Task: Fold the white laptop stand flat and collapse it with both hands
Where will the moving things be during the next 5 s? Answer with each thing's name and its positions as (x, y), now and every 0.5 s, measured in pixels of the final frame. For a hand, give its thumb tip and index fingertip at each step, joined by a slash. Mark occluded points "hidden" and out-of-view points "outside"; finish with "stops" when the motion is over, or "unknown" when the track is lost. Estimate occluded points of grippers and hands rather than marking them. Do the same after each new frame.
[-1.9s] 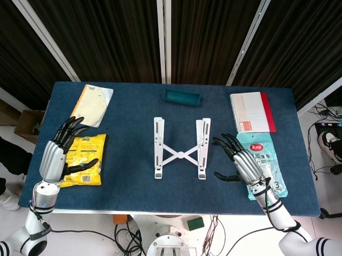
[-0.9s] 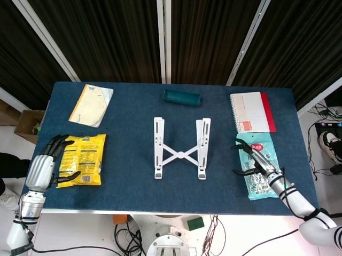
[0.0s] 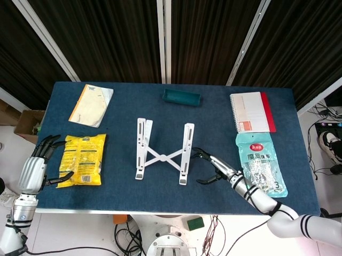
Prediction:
white laptop stand: (164, 152) (164, 152) (163, 152) (160, 155) (159, 157) stops
left robot hand: (73, 172)/(66, 142) (79, 169)/(74, 138) (91, 159)/(89, 128) (103, 159)/(104, 128) (109, 166)/(115, 134) (109, 168)/(114, 136) (115, 169)/(121, 135) (131, 171)/(140, 137) (140, 171)/(146, 138) (142, 177)/(149, 145) (144, 185)/(151, 152)
right robot hand: (197, 181)/(191, 157) (214, 159)/(209, 135) (183, 152)/(177, 130) (181, 172)/(169, 151) (181, 192)/(167, 170) (180, 190)/(167, 170) (182, 188)/(171, 171) (187, 188)/(177, 168) (190, 187)/(180, 166) (193, 184)/(181, 164) (195, 180)/(183, 159)

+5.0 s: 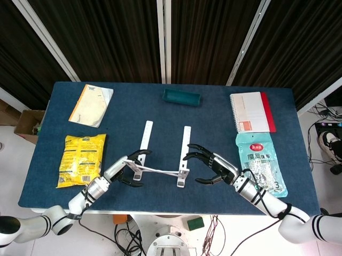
left robot hand: (144, 185)/(151, 153) (141, 184)/(148, 151) (137, 179)/(140, 151) (134, 175)/(136, 150) (133, 173)/(135, 151) (134, 175)/(138, 154) (129, 175)/(131, 151) (117, 173)/(117, 143) (108, 167)/(109, 137) (108, 152)/(114, 124) (123, 142)/(134, 115)
right robot hand: (195, 180)/(183, 159) (196, 180)/(183, 159) (193, 180)/(180, 159) (193, 181)/(180, 160) (194, 181)/(180, 161) (194, 184)/(181, 163) (186, 179)/(176, 158) (181, 163)/(177, 140) (194, 148)/(197, 124) (203, 153)/(203, 136) (198, 165)/(196, 156)

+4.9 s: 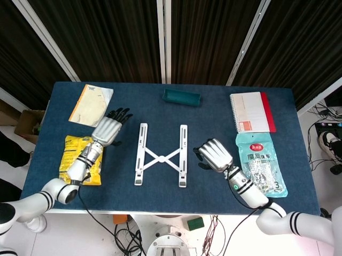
white laptop stand: (161, 156) (161, 156) (161, 156) (161, 156) (163, 157) (165, 162) (165, 162) (164, 161) (164, 161) (166, 162) (167, 161)
left robot hand: (121, 142)/(133, 115) (131, 141)/(143, 114) (134, 145)/(146, 117) (138, 146)/(149, 119) (144, 149)/(156, 123) (150, 156)/(162, 129) (128, 147)/(132, 116) (105, 147)/(103, 114) (101, 148)/(98, 115) (100, 148)/(96, 115) (91, 149)/(87, 115)
right robot hand: (199, 164)/(197, 156) (195, 168)/(191, 158) (191, 166)/(185, 157) (186, 167)/(180, 158) (184, 169)/(177, 159) (181, 171)/(174, 161) (167, 171)/(158, 163) (156, 172)/(146, 167) (155, 173)/(146, 168) (159, 173)/(151, 168) (169, 169)/(158, 159)

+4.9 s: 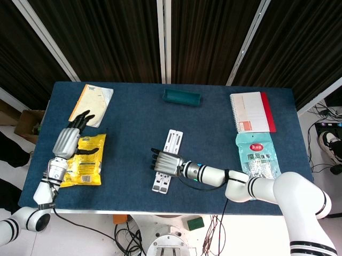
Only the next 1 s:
left robot hand: (98, 149)/(95, 115) (61, 149)/(57, 115) (39, 174)/(28, 140)
right robot hand: (159, 172)/(151, 167) (207, 157)/(188, 130) (282, 169)/(289, 131)

